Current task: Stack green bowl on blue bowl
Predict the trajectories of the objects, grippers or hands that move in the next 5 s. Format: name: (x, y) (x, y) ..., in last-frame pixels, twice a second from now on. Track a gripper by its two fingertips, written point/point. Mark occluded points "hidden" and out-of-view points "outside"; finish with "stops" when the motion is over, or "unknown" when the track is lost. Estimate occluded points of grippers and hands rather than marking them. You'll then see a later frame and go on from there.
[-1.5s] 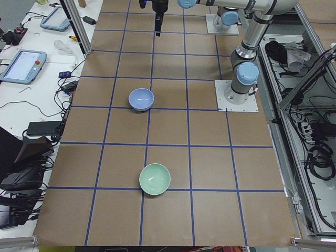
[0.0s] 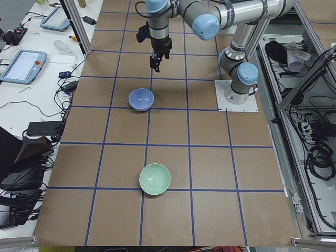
green bowl: (155, 179) (155, 179) (155, 179) (155, 179) (155, 179) (156, 180) (155, 179) (152, 175) (144, 149) (136, 120) (131, 98)
robot gripper: (158, 72)/(168, 59) (157, 109)/(171, 100) (157, 145)/(174, 142) (157, 175)/(177, 175) (160, 180)/(179, 181) (165, 183)/(176, 183) (167, 182)/(171, 183) (165, 178)/(168, 178) (158, 153)/(160, 153) (150, 123)/(152, 124) (144, 102)/(147, 102)

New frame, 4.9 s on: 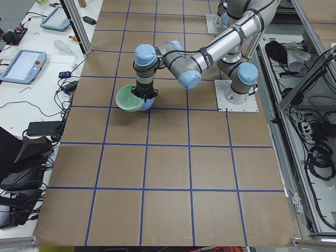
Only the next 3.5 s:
green bowl: (130, 98) (134, 98) (137, 98) (140, 98) stops
robot gripper: (144, 102)/(146, 102) (144, 100)/(148, 100) (145, 98)/(151, 98) (145, 93)/(154, 93) (144, 79)/(157, 77) (145, 65)/(160, 61) (150, 52)/(160, 44) (153, 44)/(160, 33)

